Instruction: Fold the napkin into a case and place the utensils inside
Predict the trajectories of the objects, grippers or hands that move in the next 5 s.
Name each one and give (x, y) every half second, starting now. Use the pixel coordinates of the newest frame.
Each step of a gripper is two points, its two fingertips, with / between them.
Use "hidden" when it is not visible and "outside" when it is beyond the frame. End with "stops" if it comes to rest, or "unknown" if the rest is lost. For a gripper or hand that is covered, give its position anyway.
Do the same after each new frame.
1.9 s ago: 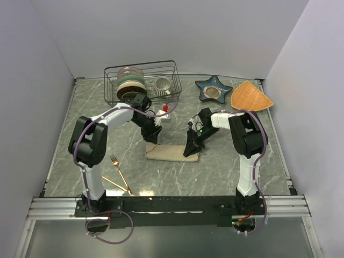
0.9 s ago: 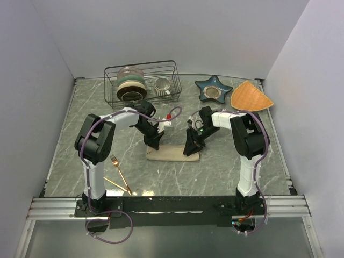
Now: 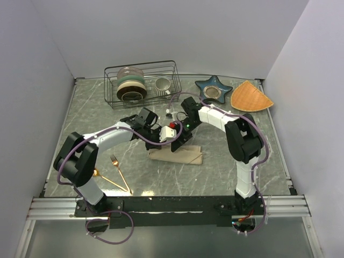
beige cloth napkin: (176, 154) (176, 154) (177, 152) (179, 147) (182, 137) hidden hidden (180, 150) (179, 149) (178, 146) (177, 147)
robot's left gripper: (161, 148)/(161, 148) (161, 147)/(161, 147) (162, 146)/(162, 146) (159, 134)/(161, 145) (136, 119)/(144, 129) (130, 133)/(138, 138) (139, 136)/(142, 140) (157, 139)/(157, 141) (157, 150)/(157, 151) (159, 142)/(160, 147) (156, 145)/(157, 149)
robot's right gripper: (172, 151)/(178, 146) (173, 151)/(179, 146) (175, 150)/(175, 150) (179, 143)/(179, 143) (180, 138)/(180, 138) (178, 155)/(180, 148) (179, 151)/(183, 143) (191, 161)/(194, 159) (193, 157)/(197, 155) (191, 137)/(198, 133) (199, 140)/(201, 139)

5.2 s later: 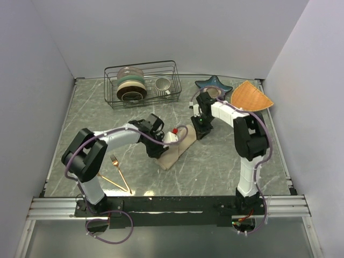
gold fork: (121, 174) (121, 174) (121, 174) (121, 174) (121, 174) (121, 174) (121, 174) (122, 174) (125, 164) (132, 140) (157, 139)
robot's left gripper: (159, 155)/(159, 158) (163, 159)/(165, 167) (122, 136)/(128, 146) (103, 143)/(113, 153) (97, 136)/(106, 143) (102, 148)/(106, 149) (107, 154)/(111, 154) (112, 158)/(115, 158) (114, 156)/(114, 156) (125, 119)/(125, 119) (162, 124)/(162, 124)
robot's right gripper: (198, 139)/(200, 138) (183, 129)/(186, 128) (181, 116)/(190, 112) (200, 117)/(215, 107) (209, 144)/(223, 131) (196, 147)/(208, 137) (194, 145)/(205, 138) (194, 142)/(206, 136) (195, 141)/(206, 136) (196, 139)/(205, 135) (179, 118)/(183, 115)

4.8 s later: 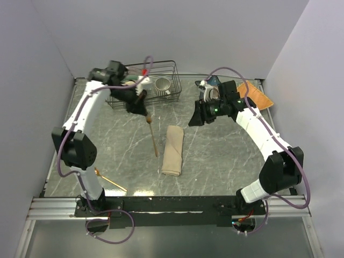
gold fork: (152, 134) (164, 144) (171, 151) (170, 151) (169, 143) (177, 123) (182, 118) (181, 126) (179, 138) (176, 140) (177, 146)
robot's left gripper: (148, 114)/(148, 114) (166, 126)/(166, 126) (168, 127)/(168, 127) (169, 128)/(169, 128) (158, 114)/(160, 120) (141, 111)/(146, 118) (139, 114)/(144, 121) (139, 115)/(144, 122) (138, 119)/(143, 125) (138, 122)/(143, 128) (138, 124)/(143, 130)
robot's right gripper: (189, 124)/(194, 122) (171, 123)/(174, 119) (170, 125)/(171, 123) (169, 126)/(169, 126) (173, 119)/(173, 119) (182, 101)/(182, 101) (186, 101)/(186, 101) (184, 106)/(184, 106) (180, 119)/(180, 119) (179, 120)/(179, 120) (180, 125)/(180, 125)

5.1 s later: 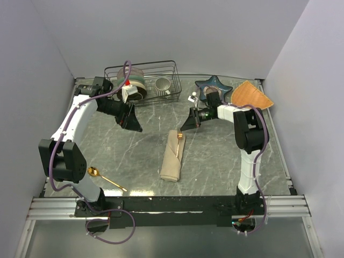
robot's left gripper: (138, 124)/(143, 130) (138, 124)/(143, 131) (138, 124)/(143, 131) (131, 127)/(137, 134) (107, 157)/(109, 173) (102, 169)/(100, 182) (112, 173)/(110, 180) (111, 171)/(108, 181) (113, 169)/(112, 171) (118, 163)/(118, 163) (129, 149)/(129, 149)
robot's right gripper: (180, 129)/(180, 129) (181, 132)/(181, 132) (180, 136)/(180, 136) (180, 138)/(183, 137) (182, 130)/(188, 127) (185, 121)/(192, 120) (190, 118)/(198, 118) (191, 116)/(199, 116) (191, 115)/(199, 115) (191, 114)/(199, 115) (162, 129)/(169, 129)

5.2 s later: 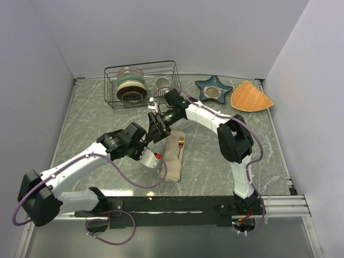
gold spoon: hidden hidden hidden hidden (157, 97) (160, 96) (161, 98) (161, 103) (167, 124) (173, 129) (175, 130)
robot's left gripper: (135, 146)/(135, 146) (136, 146)/(136, 146) (136, 145)/(136, 145) (134, 127)/(133, 147) (109, 77)/(120, 82) (138, 76)/(142, 77) (149, 79)/(152, 79) (156, 85)/(156, 85) (168, 108)/(168, 108) (176, 113)/(176, 113) (179, 113)/(179, 113)
robot's right gripper: (147, 141)/(154, 142) (142, 145)/(146, 147) (143, 151)/(143, 151) (147, 139)/(147, 139) (161, 108)/(161, 108) (164, 110)/(164, 110) (163, 111)/(163, 111) (164, 115)/(167, 116) (188, 116)/(196, 118) (192, 117)/(201, 119) (192, 117)/(200, 119)

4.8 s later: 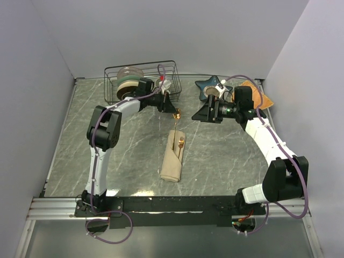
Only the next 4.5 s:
gold spoon: (175, 129) (176, 132) (174, 141) (173, 146) (172, 150) stops
robot's left gripper: (178, 113)/(178, 113) (179, 116)/(179, 116) (179, 123)/(179, 123) (178, 126)/(178, 126) (177, 133)/(177, 133) (176, 135)/(176, 135) (175, 135)/(176, 136) (172, 125)/(176, 130) (158, 93)/(168, 103) (116, 110)/(131, 112)
robot's right gripper: (192, 117)/(201, 119) (193, 117)/(201, 119) (192, 117)/(200, 120) (192, 117)/(200, 120) (192, 118)/(200, 120) (192, 118)/(200, 120) (192, 118)/(199, 121) (192, 115)/(200, 117) (204, 107)/(214, 107) (221, 124)/(236, 124)

